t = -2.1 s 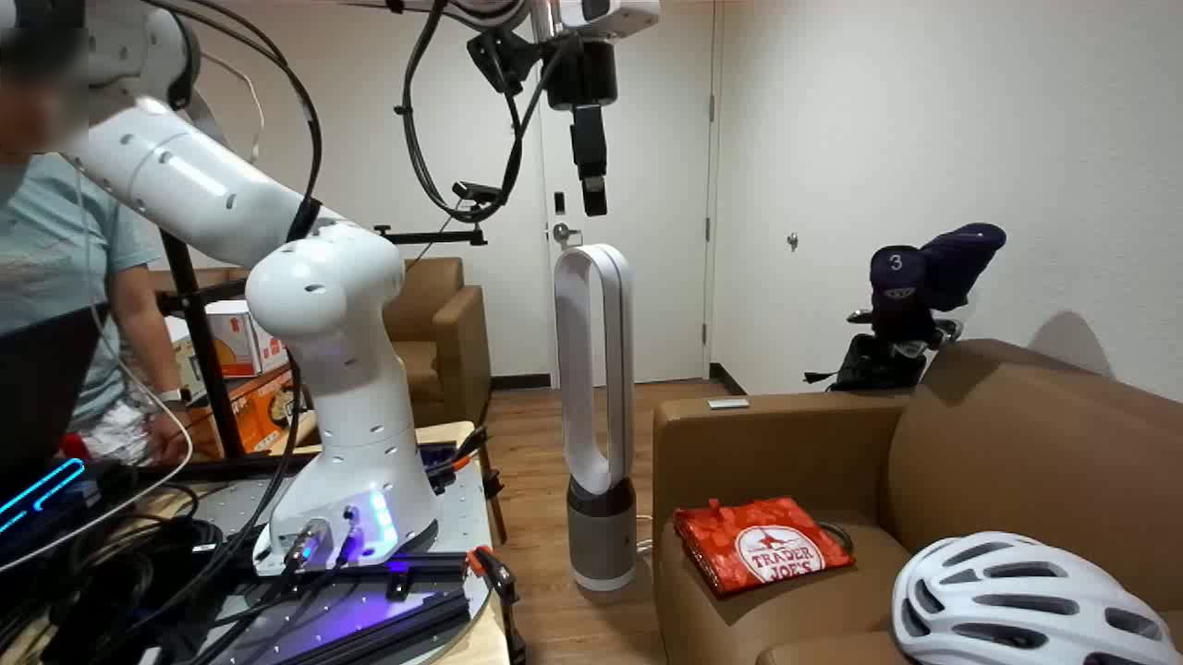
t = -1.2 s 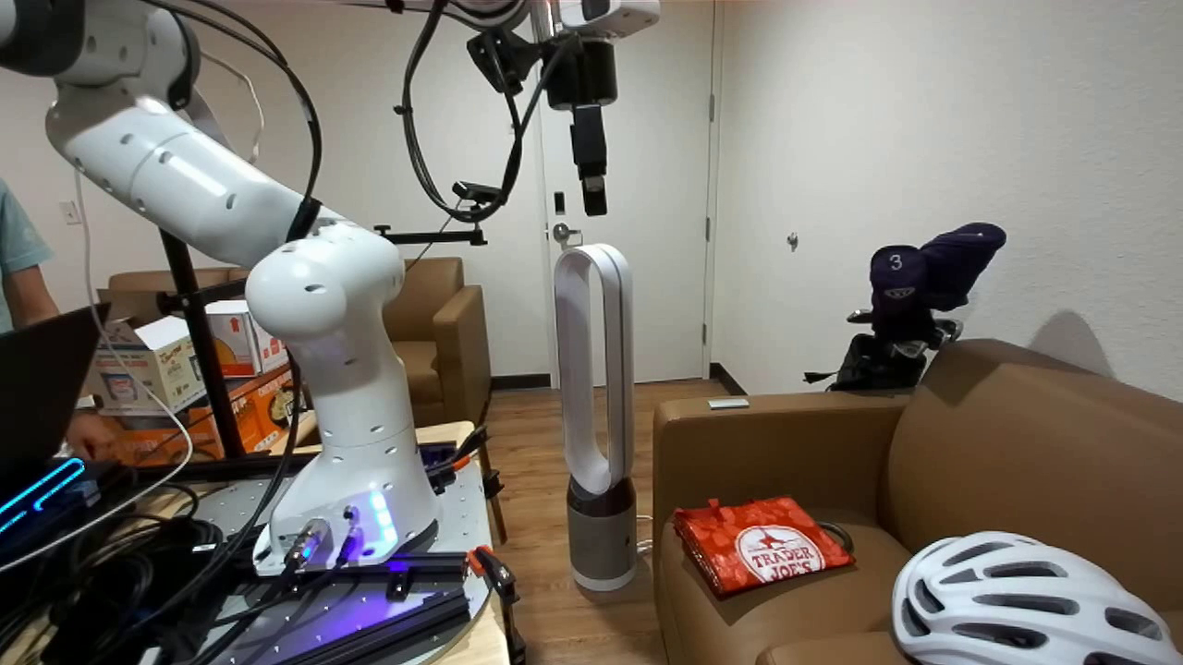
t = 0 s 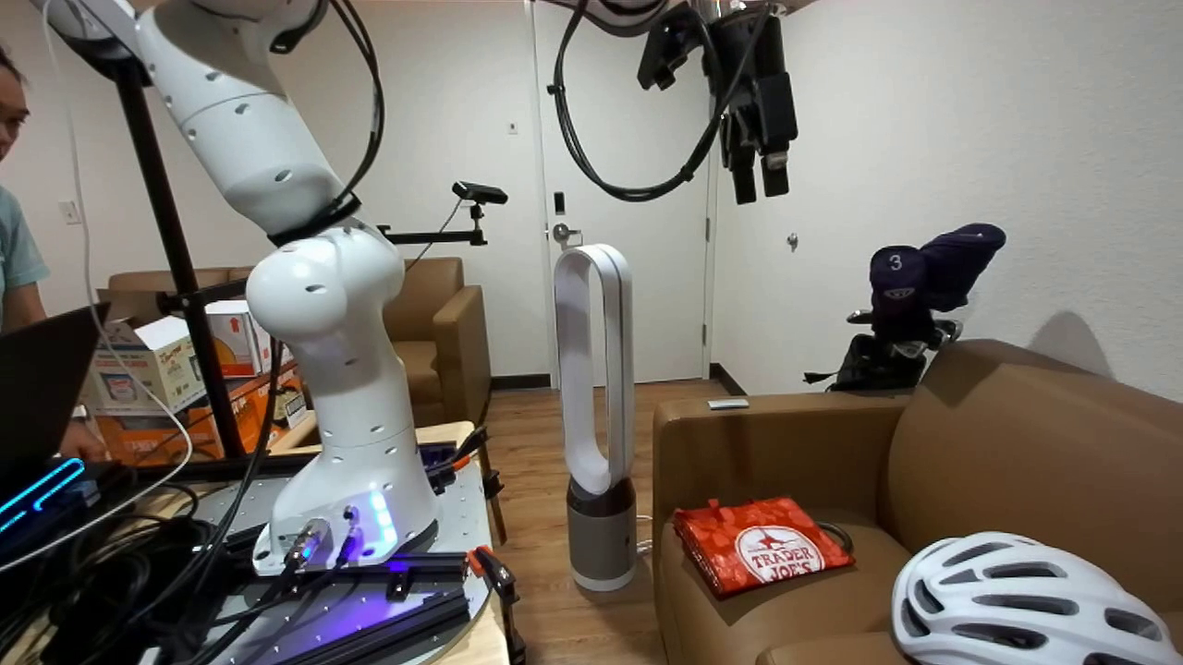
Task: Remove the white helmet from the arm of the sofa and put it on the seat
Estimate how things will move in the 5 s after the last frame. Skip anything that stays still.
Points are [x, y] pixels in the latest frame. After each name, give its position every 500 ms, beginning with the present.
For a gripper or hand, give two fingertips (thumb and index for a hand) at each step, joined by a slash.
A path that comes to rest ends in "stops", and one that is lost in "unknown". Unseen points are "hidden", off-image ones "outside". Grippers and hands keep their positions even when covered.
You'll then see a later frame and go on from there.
human hand: [67, 456]/[87, 465] [96, 453]/[111, 464] [96, 449]/[111, 460] [107, 440]/[122, 451] [98, 451]/[115, 462] stops
gripper: [777, 195]/[750, 203] [819, 226]/[789, 225] [864, 333]/[832, 317] [870, 344]/[839, 325] [922, 421]/[897, 386] [959, 498]/[923, 459] [974, 503]/[935, 464] [976, 503]/[932, 464] [974, 502]/[930, 463] [968, 502]/[923, 466] [1008, 535]/[956, 497]

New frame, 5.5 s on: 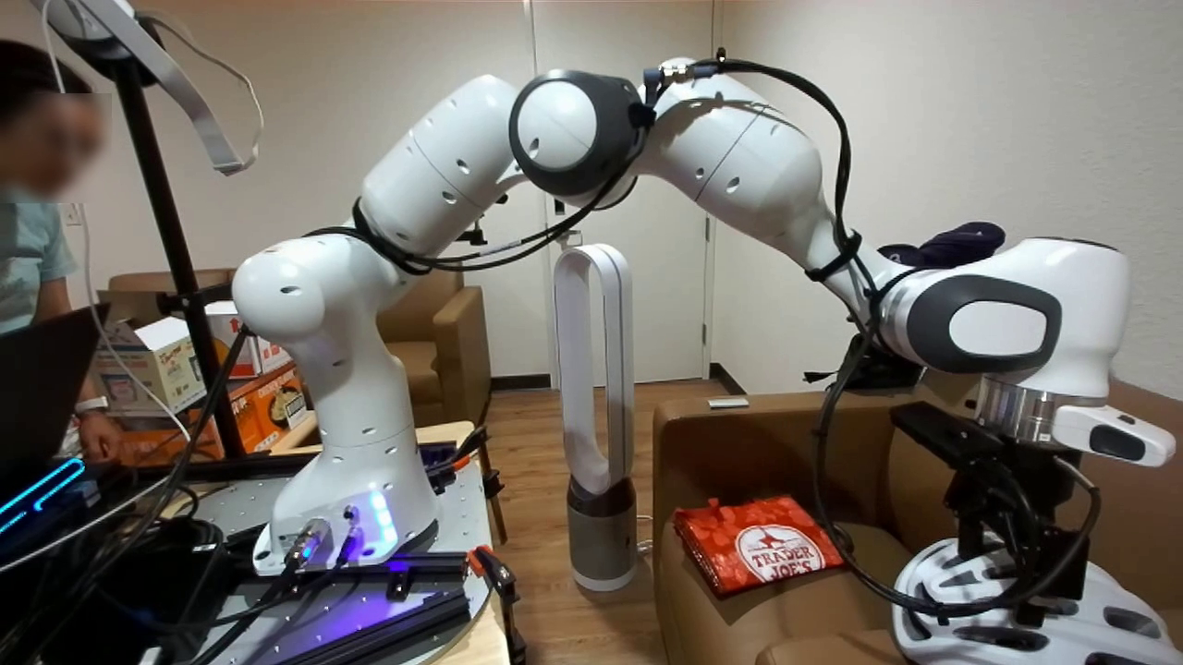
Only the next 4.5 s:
white bicycle helmet: [1031, 610] [1035, 607] [1031, 598] [1003, 569] [926, 540] [862, 548] [854, 578] [845, 608] stops
gripper: [1025, 624]/[970, 568] [1020, 589]/[980, 553] [1023, 585]/[984, 551] [1007, 524]/[969, 496] [931, 504]/[901, 479] [853, 524]/[830, 499] [841, 578]/[820, 550] [839, 608]/[821, 578] [853, 615]/[825, 568] [867, 590]/[837, 543]

